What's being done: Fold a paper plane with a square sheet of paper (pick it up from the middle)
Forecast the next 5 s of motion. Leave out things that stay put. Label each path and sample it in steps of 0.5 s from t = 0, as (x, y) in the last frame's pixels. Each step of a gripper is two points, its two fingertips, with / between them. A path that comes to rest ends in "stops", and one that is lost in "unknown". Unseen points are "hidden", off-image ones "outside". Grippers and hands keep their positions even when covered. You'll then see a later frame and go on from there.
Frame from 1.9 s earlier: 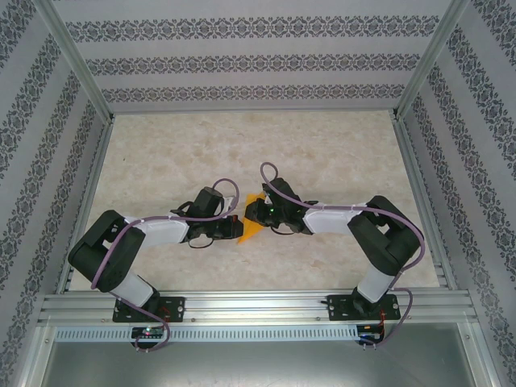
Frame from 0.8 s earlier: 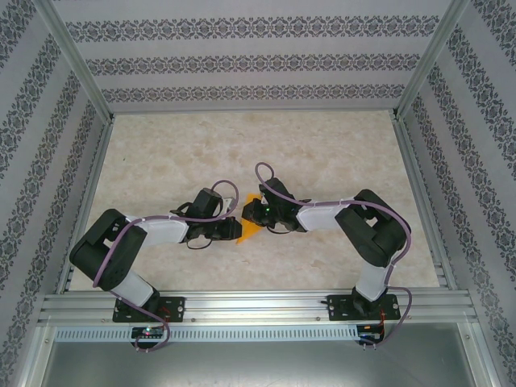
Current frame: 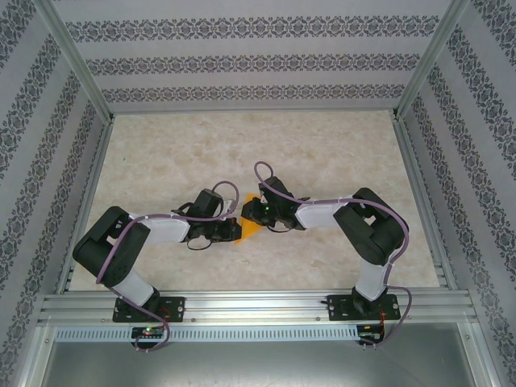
robot's right gripper: (242, 215)/(246, 216) (242, 213)/(246, 215) (242, 213)/(246, 215) (242, 213)/(246, 215) (242, 214)/(247, 216) (243, 213)/(247, 216) (243, 211)/(249, 213) (242, 210)/(247, 213) (240, 209)/(244, 211) (240, 206)/(244, 209) (238, 205)/(242, 207)

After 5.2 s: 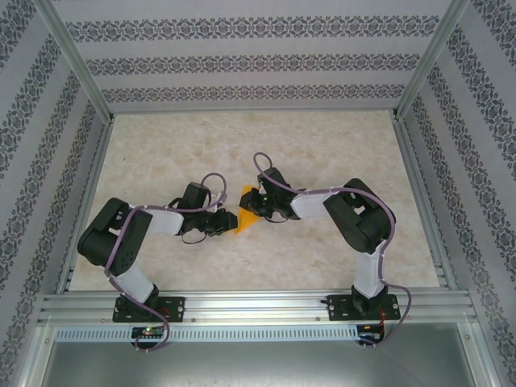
robot's left gripper: (236, 228)/(239, 226) (234, 227)/(240, 225) (234, 227)/(242, 227) (235, 228)/(238, 228) (235, 228)/(238, 228) (237, 231)/(241, 231) (242, 223)/(245, 223) (247, 222)/(249, 222) (243, 228)/(245, 228) (242, 230)/(244, 230) (226, 244)/(228, 244)

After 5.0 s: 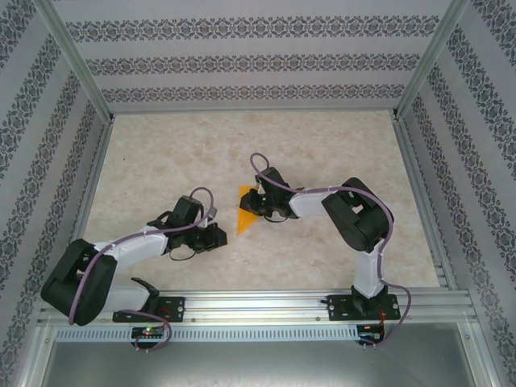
orange paper sheet: (248, 206) (248, 206) (247, 206) (247, 207) (246, 207) (244, 210) (241, 215) stops
robot's left gripper: (226, 244)/(228, 243) (238, 223)/(242, 221) (238, 225)/(243, 223) (241, 224)/(244, 222) (244, 223)/(244, 223) (239, 228)/(240, 228) (232, 233)/(233, 233) (231, 233)/(232, 233) (223, 236)/(228, 232) (231, 224)/(234, 222) (239, 226)/(242, 224)

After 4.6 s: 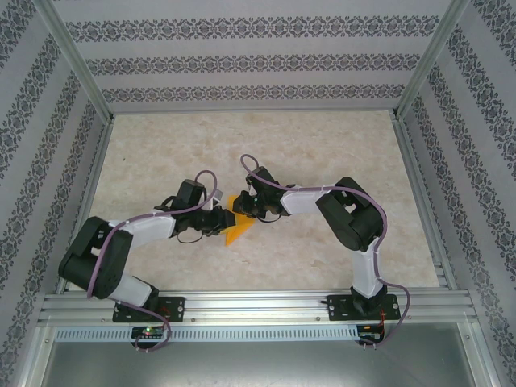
robot's left gripper: (234, 227)/(238, 224) (239, 227)/(242, 225) (232, 234)/(235, 232) (226, 243)/(229, 242) (222, 241)/(226, 240) (233, 233)/(235, 232) (233, 233)/(233, 233) (233, 233)/(233, 233) (233, 235)/(233, 234) (233, 234)/(234, 233) (228, 223)/(233, 222)
robot's right gripper: (234, 211)/(237, 212) (234, 211)/(237, 212) (234, 211)/(237, 212) (233, 212)/(236, 213) (233, 212)/(236, 213) (232, 212)/(235, 213) (241, 199)/(244, 200) (233, 213)/(235, 214) (241, 198)/(243, 199) (251, 182)/(255, 184) (252, 203)/(261, 206)

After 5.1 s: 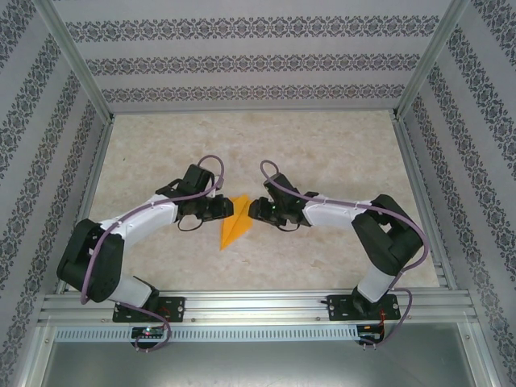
robot's left gripper: (227, 215)/(232, 213) (216, 222)/(226, 221) (215, 225)/(225, 224) (215, 228)/(225, 227) stops
robot's right gripper: (251, 214)/(261, 217) (245, 215)/(255, 220) (247, 218)/(257, 224) (246, 219)/(256, 224) (247, 220)/(255, 225) (245, 220)/(254, 225) (244, 219)/(252, 223) (245, 219)/(253, 224) (244, 219)/(250, 223) (235, 215)/(242, 220) (232, 214)/(234, 216)

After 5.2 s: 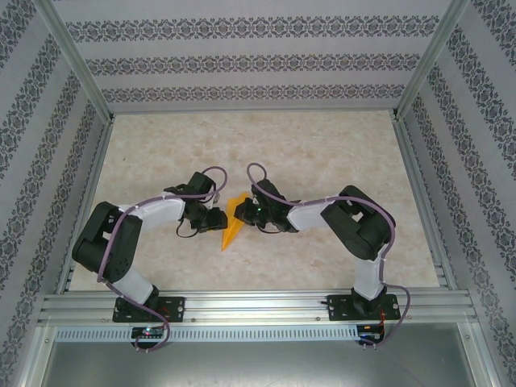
orange paper sheet: (235, 219) (272, 206) (280, 226) (253, 230) (243, 228) (243, 228) (243, 228) stops
robot's left gripper: (216, 230)/(225, 228) (202, 214)/(215, 211) (174, 218)/(189, 211) (170, 219)/(186, 212) (171, 220)/(188, 213) (199, 228)/(215, 222) (205, 232)/(221, 226) (213, 231)/(228, 225) (223, 232)/(236, 225) (229, 229)/(238, 223) (236, 225)/(237, 224)
robot's right gripper: (235, 215)/(235, 215) (272, 192)/(273, 192) (273, 214)/(274, 213) (246, 224)/(253, 222) (221, 215)/(249, 212) (253, 231)/(253, 231) (243, 233)/(243, 233) (250, 237)/(252, 237) (246, 233)/(247, 234) stops

